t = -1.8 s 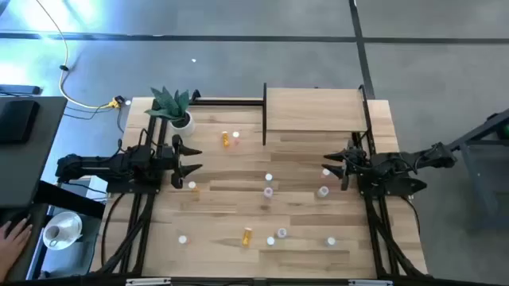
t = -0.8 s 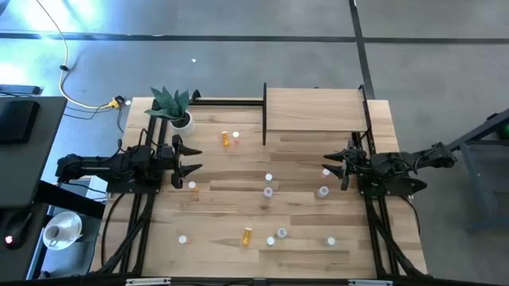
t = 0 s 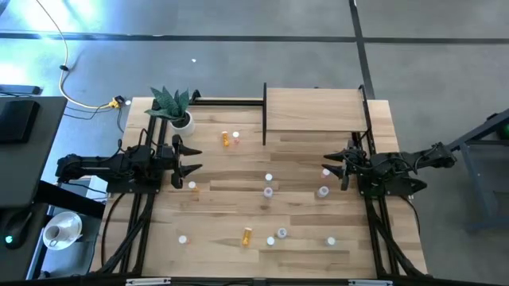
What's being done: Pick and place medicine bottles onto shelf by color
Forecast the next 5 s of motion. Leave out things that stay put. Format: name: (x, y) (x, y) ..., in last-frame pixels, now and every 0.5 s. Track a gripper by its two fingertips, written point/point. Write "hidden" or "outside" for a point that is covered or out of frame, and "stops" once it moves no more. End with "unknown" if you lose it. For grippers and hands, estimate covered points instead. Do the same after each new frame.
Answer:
robot's left gripper: (202, 153)/(202, 165) (202, 153)/(202, 165) (202, 153)/(202, 165) (202, 153)/(202, 165) (202, 153)/(202, 165) (202, 152)/(202, 164) (202, 152)/(202, 164) (194, 141)/(193, 154) (196, 142)/(198, 154) (197, 152)/(199, 164) (192, 160)/(195, 171)

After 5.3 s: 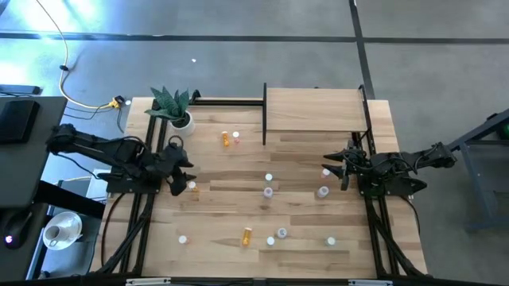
orange pill bottle with white cap: (193, 189) (193, 189) (193, 189) (193, 189) (193, 189) (193, 189) (195, 189) (200, 189) (215, 180) (229, 177) (236, 173)
robot's left gripper: (193, 168)/(195, 178) (188, 180)/(191, 190) (186, 185)/(191, 195) (187, 189)/(194, 198) (189, 185)/(197, 193) (192, 183)/(199, 189) (195, 185)/(198, 188) (201, 185)/(204, 188) (214, 172)/(216, 176) (231, 177)/(232, 182) (245, 167)/(245, 172)

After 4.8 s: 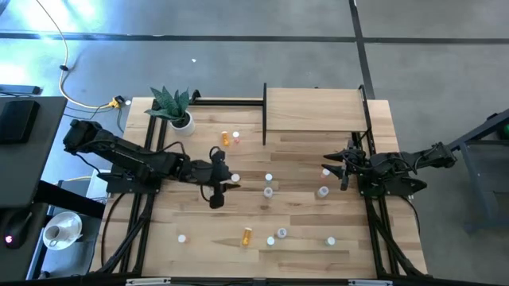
orange pill bottle with white cap: (235, 181) (238, 161) (239, 151) (239, 146) (238, 149) (240, 149) (240, 150) (240, 151) (246, 152) (254, 152) (257, 153)
robot's left gripper: (241, 179)/(241, 184) (245, 154)/(246, 159) (244, 153)/(245, 157) (243, 146)/(244, 150) (242, 150)/(243, 154) (244, 148)/(245, 153) (243, 149)/(244, 154) (243, 149)/(243, 153) (249, 151)/(250, 155) (255, 152)/(256, 156) (259, 151)/(260, 156)
robot's right gripper: (322, 165)/(323, 157) (322, 164)/(323, 157) (334, 138)/(338, 130) (336, 130)/(341, 122) (309, 154)/(312, 145) (294, 146)/(298, 137) (272, 154)/(274, 142) (254, 160)/(256, 148) stops

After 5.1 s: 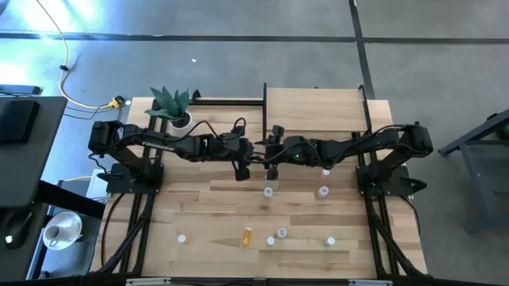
orange pill bottle with white cap: (257, 153) (258, 152) (258, 152) (258, 152) (278, 136) (320, 105) (338, 99) (343, 99) (344, 100) stops
robot's right gripper: (252, 156)/(254, 144) (253, 154)/(255, 146) (254, 153)/(255, 147) (255, 152)/(256, 146) (275, 136)/(277, 130) (315, 102)/(319, 97) (336, 97)/(340, 94) (341, 95)/(346, 94) (344, 93)/(349, 92) stops

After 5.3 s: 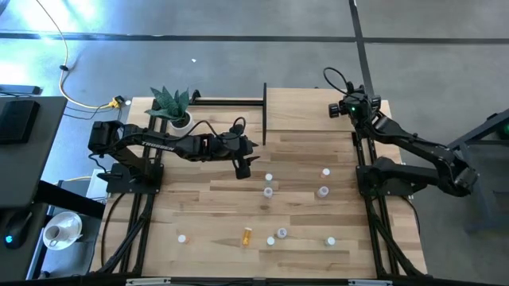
robot's left gripper: (258, 146)/(259, 156) (258, 146)/(259, 156) (257, 146)/(259, 156) (257, 148)/(258, 158) (259, 157)/(259, 167) (261, 167)/(260, 177) (264, 173)/(262, 182) (267, 173)/(266, 183) stops
robot's right gripper: (344, 97)/(352, 95) (343, 94)/(351, 93) (344, 88)/(352, 87) (341, 94)/(350, 91) (337, 125)/(344, 120) (319, 137)/(324, 131) (312, 142)/(317, 135) stops

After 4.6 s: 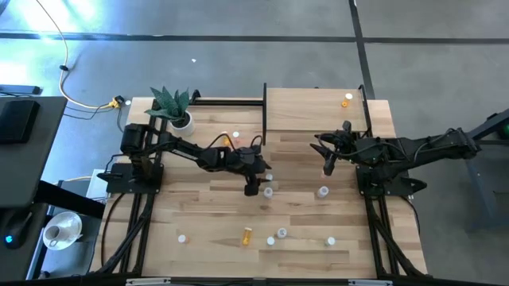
small white medicine bottle: (269, 179) (269, 179) (269, 178) (272, 174) (282, 161) (282, 141) (279, 119) (277, 97) stops
robot's left gripper: (271, 170)/(270, 181) (270, 171)/(269, 182) (270, 172)/(270, 180) (270, 173)/(270, 179) (283, 160)/(282, 166) (286, 112)/(287, 118) (277, 96)/(279, 102) (276, 93)/(277, 98) (275, 92)/(277, 98) (275, 91)/(278, 100) (272, 84)/(276, 93)

